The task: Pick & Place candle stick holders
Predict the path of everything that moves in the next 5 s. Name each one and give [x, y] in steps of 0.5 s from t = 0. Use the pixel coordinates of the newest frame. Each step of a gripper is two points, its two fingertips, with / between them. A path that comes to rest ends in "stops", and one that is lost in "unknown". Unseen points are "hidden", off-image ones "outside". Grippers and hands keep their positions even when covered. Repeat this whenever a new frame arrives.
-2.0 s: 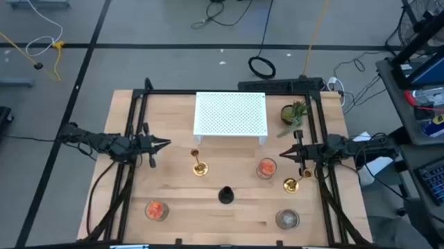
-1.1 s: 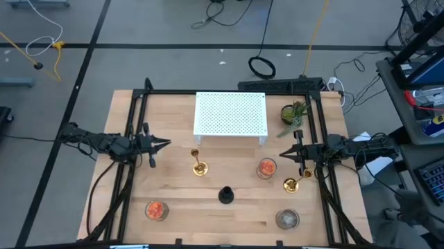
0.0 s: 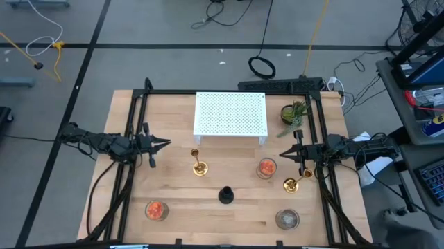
robot's right gripper: [279, 156]/[279, 156] [279, 156]/[279, 156] [279, 156]/[279, 156] [279, 156]/[279, 156] [279, 156]/[279, 156] [279, 156]/[279, 156] [281, 151]/[281, 151] [288, 158]/[288, 157] [309, 164]/[309, 164] [314, 168]/[314, 167] [303, 160]/[303, 159]

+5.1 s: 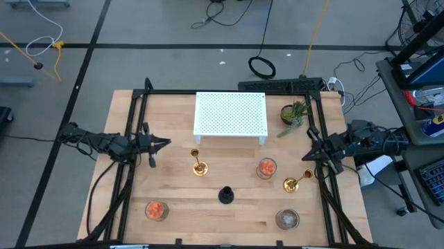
gold candlestick holder: [199, 163] [199, 163] [199, 163] [199, 163] [199, 163] [201, 159] [208, 140] [216, 120] [213, 104] [207, 89] [207, 87]
robot's left gripper: [170, 140]/[171, 142] [170, 141]/[171, 142] [172, 144]/[172, 148] [186, 153]/[186, 160] [201, 158]/[201, 166] [204, 159]/[204, 161] [217, 155]/[217, 155] [225, 119]/[225, 119] [212, 78]/[212, 78] [211, 74]/[211, 74] [210, 75]/[213, 78]
robot's right gripper: [302, 160]/[302, 159] [300, 161]/[298, 158] [299, 163]/[294, 154] [295, 162]/[290, 152] [286, 158]/[282, 148] [285, 158]/[281, 149] [283, 159]/[279, 149] [279, 161]/[276, 151] stops

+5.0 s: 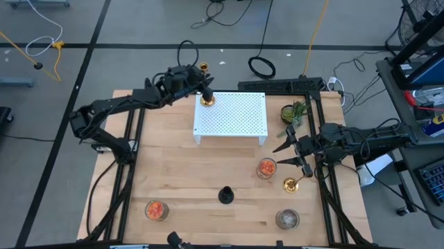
gold candlestick holder: [297, 181] [297, 181] [297, 181] [297, 181] [297, 181] [297, 179] [296, 177] [291, 173] [291, 158] [281, 125] [269, 98]
robot's left gripper: [210, 75]/[213, 78] [206, 75]/[212, 81] [196, 92]/[200, 99] [199, 112]/[201, 121] [201, 123]/[203, 132] stops
robot's right gripper: [277, 162]/[273, 152] [277, 162]/[273, 152] [277, 162]/[273, 152] [303, 185]/[294, 178] [303, 187]/[294, 181] [300, 189]/[292, 183] [294, 187]/[292, 185] [282, 170]/[280, 168] [290, 150]/[289, 147] [276, 111]/[276, 108] [257, 72]/[259, 70]

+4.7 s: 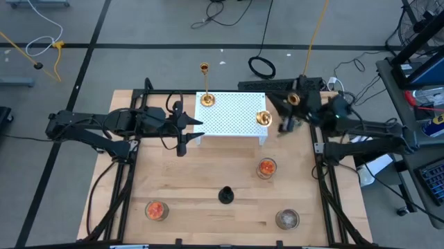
gold candlestick holder: [275, 111] [265, 90] [263, 90] [261, 89] stops
black candlestick holder: [226, 195] [226, 195] [226, 195] [226, 195] [226, 195] [226, 195] [226, 195] [226, 195] [226, 195] [228, 192] [230, 175]
robot's left gripper: [203, 123]/[204, 132] [203, 123]/[204, 132] [203, 123]/[204, 132] [203, 123]/[204, 133] [200, 129]/[201, 138] [199, 139]/[199, 148] [196, 147]/[195, 157] [208, 168]/[207, 177] [224, 188]/[224, 197] [230, 195]/[230, 196] [234, 167]/[234, 168]
robot's right gripper: [266, 92]/[267, 89] [254, 67]/[255, 65] [250, 66]/[251, 65] [250, 65]/[252, 63] [248, 68]/[253, 63] [252, 78]/[258, 69] [263, 96]/[268, 85] [270, 130]/[271, 120] [265, 147]/[264, 138] [263, 152]/[261, 141] [262, 152]/[260, 141]

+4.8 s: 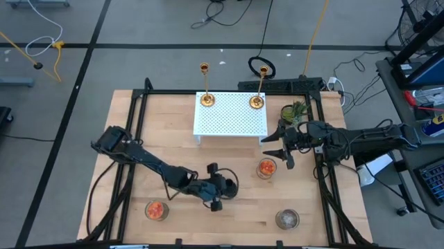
black candlestick holder: [230, 188] [230, 156] [230, 124] [230, 98] stops
robot's left gripper: [232, 185]/[232, 186] [234, 130]/[235, 130] [232, 100]/[232, 100] [231, 97]/[231, 98] [230, 96]/[231, 97] [230, 97]/[233, 100] [224, 108]/[227, 112] [205, 140]/[206, 146] [172, 184]/[172, 190] [156, 215]/[156, 221] [157, 218]/[158, 224]
robot's right gripper: [263, 152]/[261, 142] [258, 152]/[256, 142] [254, 152]/[252, 142] [254, 152]/[252, 142] [254, 152]/[252, 142] [254, 152]/[252, 142] [254, 153]/[252, 142] [255, 167]/[252, 158] [248, 177]/[245, 169] stops

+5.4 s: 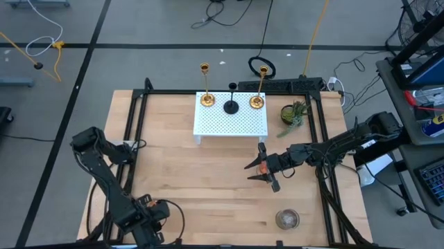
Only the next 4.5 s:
glass with orange candle: [156, 208] [154, 204] [154, 200] [154, 198] [153, 196] [158, 196] [176, 175] [201, 141] [211, 125] [209, 121]
robot's left gripper: [157, 219]/[158, 224] [151, 213]/[153, 218] [153, 207]/[154, 213] [151, 202]/[152, 208] [152, 201]/[153, 206] [154, 204]/[155, 208] [183, 195]/[183, 196] [211, 154]/[211, 154] [206, 123]/[205, 123] [205, 120]/[205, 121]

